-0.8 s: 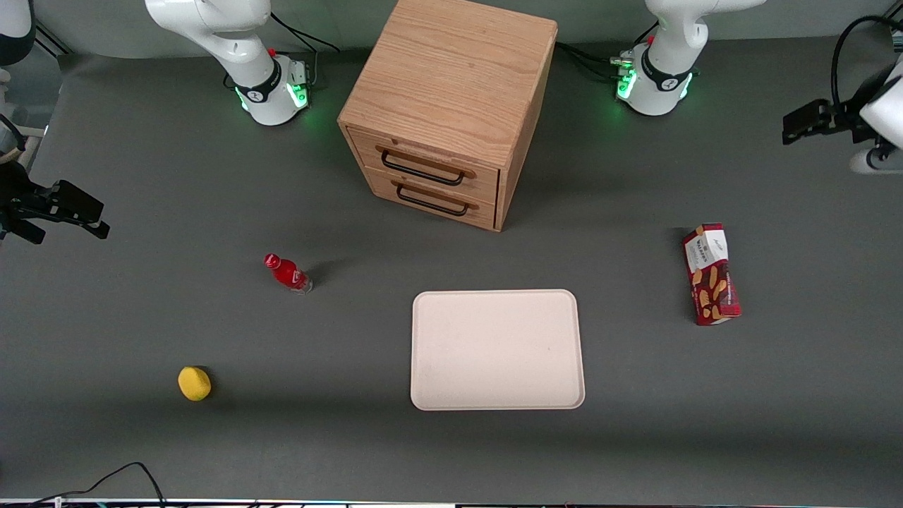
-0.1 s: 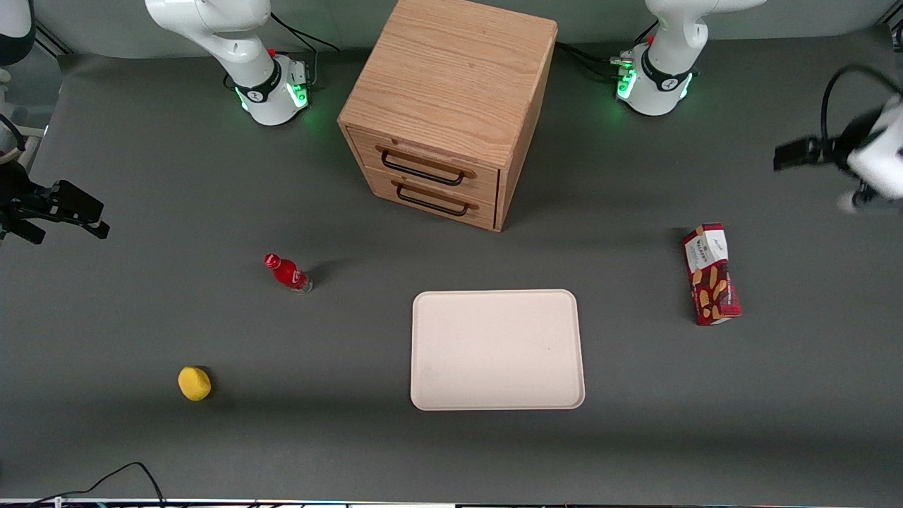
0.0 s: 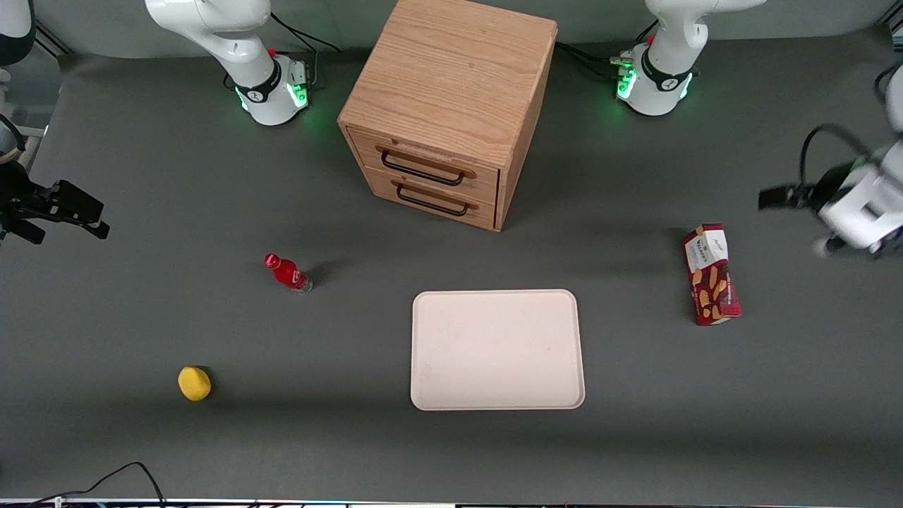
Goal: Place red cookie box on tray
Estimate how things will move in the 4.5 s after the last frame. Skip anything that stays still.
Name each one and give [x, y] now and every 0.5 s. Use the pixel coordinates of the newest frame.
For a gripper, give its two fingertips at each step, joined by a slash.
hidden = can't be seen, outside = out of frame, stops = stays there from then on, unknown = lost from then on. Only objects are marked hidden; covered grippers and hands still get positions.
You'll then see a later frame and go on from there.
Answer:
red cookie box: [711, 274] [711, 274] [711, 274] [743, 267] [662, 290] [586, 319] [571, 347] stops
gripper: [762, 203]/[816, 203] [710, 265]/[752, 267] [706, 269]/[720, 270] [739, 265]/[744, 265] [714, 250]/[719, 250] [575, 324]/[580, 324] [569, 344]/[577, 344] [578, 330]/[618, 327] [716, 244]/[774, 243] [772, 156]/[830, 157]

